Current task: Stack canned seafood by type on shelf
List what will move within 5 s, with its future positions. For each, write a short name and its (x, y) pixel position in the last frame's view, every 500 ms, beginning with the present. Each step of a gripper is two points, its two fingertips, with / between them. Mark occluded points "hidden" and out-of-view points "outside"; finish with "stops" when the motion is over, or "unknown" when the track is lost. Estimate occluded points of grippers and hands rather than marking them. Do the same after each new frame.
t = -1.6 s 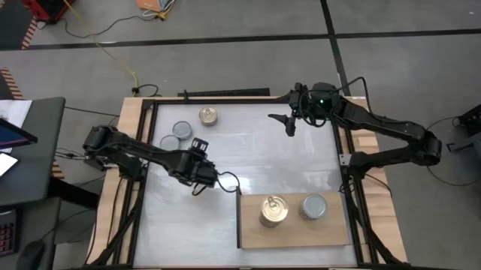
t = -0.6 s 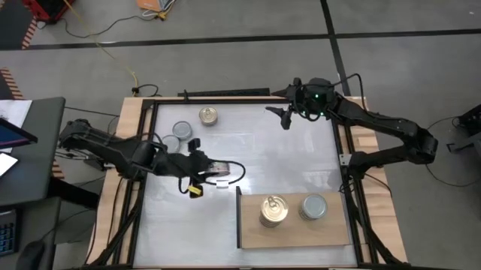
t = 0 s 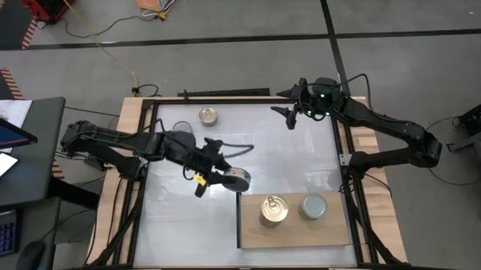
silver can with teal label: (237, 179) (246, 156) (254, 135) (257, 127) (258, 126) (257, 127) (257, 132) (283, 141) (313, 180) (316, 205) (315, 209)
robot's left gripper: (238, 173)/(236, 180) (247, 176)/(244, 182) (253, 125)/(253, 132) (256, 119)/(256, 127) (256, 119)/(256, 127) (256, 121)/(256, 129) (256, 125)/(255, 133) (246, 130)/(247, 145) (236, 146)/(236, 158) (220, 140)/(224, 152) (220, 142)/(223, 154)
robot's right gripper: (271, 108)/(276, 94) (285, 120)/(289, 107) (280, 138)/(279, 122) (262, 136)/(261, 119) (258, 145)/(256, 128) (258, 142)/(257, 124) (257, 137)/(256, 128) (281, 144)/(281, 137) (309, 180)/(310, 175) (314, 205)/(315, 200) (313, 207)/(315, 200)

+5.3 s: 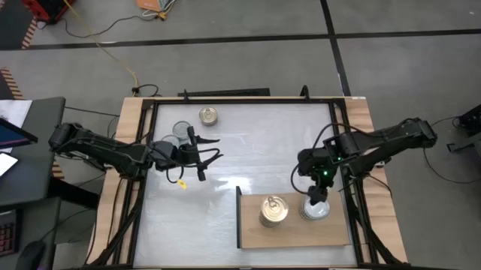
gold pull-tab can: (208, 116) (208, 116) (208, 116) (208, 116) (208, 116) (209, 117) (212, 122) (215, 127) (219, 130) (222, 131) (223, 131)
robot's left gripper: (220, 141)/(224, 153) (222, 146)/(224, 158) (223, 141)/(227, 153) (215, 135)/(220, 145) (209, 123)/(213, 132) (209, 117)/(210, 125) (209, 127)/(209, 127) (207, 143)/(207, 143) (214, 147)/(215, 150) (220, 135)/(223, 144) (219, 128)/(223, 137)
robot's right gripper: (312, 205)/(315, 197) (318, 201)/(326, 191) (310, 178)/(317, 167) (270, 128)/(279, 116) (261, 126)/(268, 114) (255, 119)/(262, 105) (258, 112)/(265, 98) (258, 114)/(265, 100) (258, 120)/(265, 106) (269, 116)/(276, 102) (267, 126)/(273, 112)

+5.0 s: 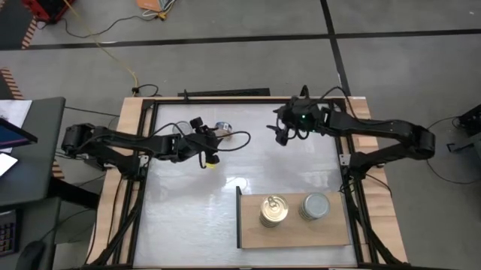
gold pull-tab can: (223, 131) (222, 132) (221, 132) (216, 134) (212, 136) (209, 138) (211, 139) (212, 140) (224, 132) (245, 127) (253, 146)
robot's left gripper: (219, 128)/(223, 137) (223, 122)/(226, 133) (227, 120)/(228, 131) (227, 126)/(227, 136) (225, 135)/(225, 142) (212, 126)/(215, 136) (211, 129)/(212, 144) (211, 137)/(211, 144) (222, 126)/(223, 135) (248, 116)/(248, 126) (253, 133)/(252, 144)
robot's right gripper: (267, 126)/(273, 112) (270, 124)/(277, 110) (270, 123)/(277, 109) (270, 126)/(275, 111) (270, 126)/(275, 111) (269, 126)/(275, 111) (269, 128)/(274, 113) (269, 128)/(274, 113) (268, 129)/(272, 114) (261, 139)/(262, 121) (268, 146)/(269, 127)

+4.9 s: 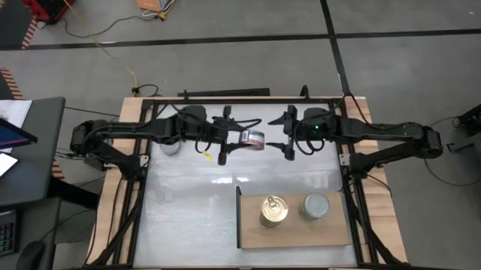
gold pull-tab can: (253, 140) (256, 171) (261, 183) (267, 196) (273, 208) stops
robot's left gripper: (253, 131)/(252, 142) (258, 164)/(255, 173) (269, 190)/(267, 200) (275, 200)/(273, 209) (275, 199)/(273, 208) (276, 189)/(271, 204) (265, 156)/(263, 175) (240, 141)/(242, 157) (201, 145)/(208, 156) (198, 139)/(206, 150) (181, 133)/(189, 143)
robot's right gripper: (266, 143)/(268, 124) (285, 151)/(285, 132) (299, 149)/(300, 131) (302, 149)/(303, 132) (302, 150)/(303, 132) (302, 150)/(303, 132) (302, 150)/(303, 132) (295, 151)/(296, 133) (288, 143)/(291, 126) (272, 136)/(278, 119) (270, 116)/(278, 98)

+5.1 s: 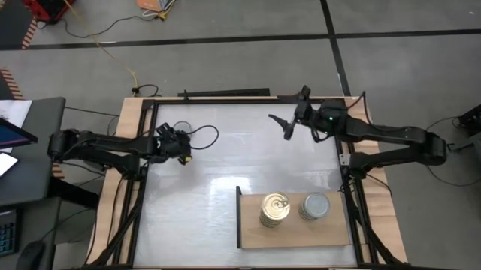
silver can with teal label: (182, 130) (182, 130) (185, 132) (189, 134) (194, 137) hidden hidden hidden hidden hidden (248, 143)
robot's left gripper: (180, 131)/(187, 142) (184, 130)/(189, 139) (185, 137)/(186, 139) (192, 149)/(192, 149) (196, 144)/(196, 144) (200, 140)/(201, 142) (201, 127)/(204, 141) (191, 132)/(191, 142) (202, 134)/(202, 140) (237, 132)/(237, 140) (250, 142)/(250, 150)
robot's right gripper: (269, 114)/(277, 96) (267, 110)/(275, 92) (267, 110)/(275, 92) (267, 110)/(275, 92) (266, 111)/(274, 93) (266, 111)/(274, 93) (266, 114)/(273, 96) (266, 113)/(273, 95) (266, 118)/(272, 101) (271, 143)/(276, 123) (266, 153)/(269, 131)

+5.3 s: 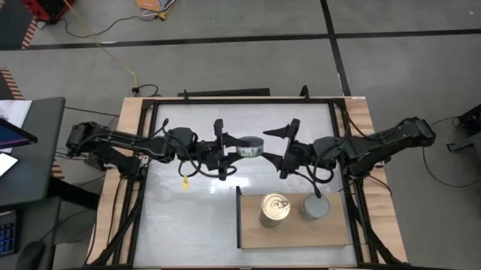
silver can with teal label: (250, 147) (251, 149) (266, 147) (295, 164) (310, 187) (315, 195) (320, 202) (326, 225) (325, 258) (319, 259) (319, 259)
robot's left gripper: (250, 145)/(251, 153) (252, 147)/(252, 155) (243, 127)/(247, 141) (233, 163)/(234, 179) (219, 183)/(221, 198) (233, 178)/(234, 193) (239, 161)/(243, 175) (239, 159)/(244, 173) (239, 162)/(243, 177) (243, 178)/(243, 193) (233, 201)/(231, 217)
robot's right gripper: (260, 153)/(264, 131) (254, 157)/(256, 143) (265, 145)/(268, 135) (298, 165)/(300, 155) (321, 202)/(318, 191) (324, 210)/(321, 199) (328, 209)/(324, 201) (337, 219)/(331, 208) (334, 193)/(334, 181) (332, 184)/(332, 173) (327, 187)/(328, 176)

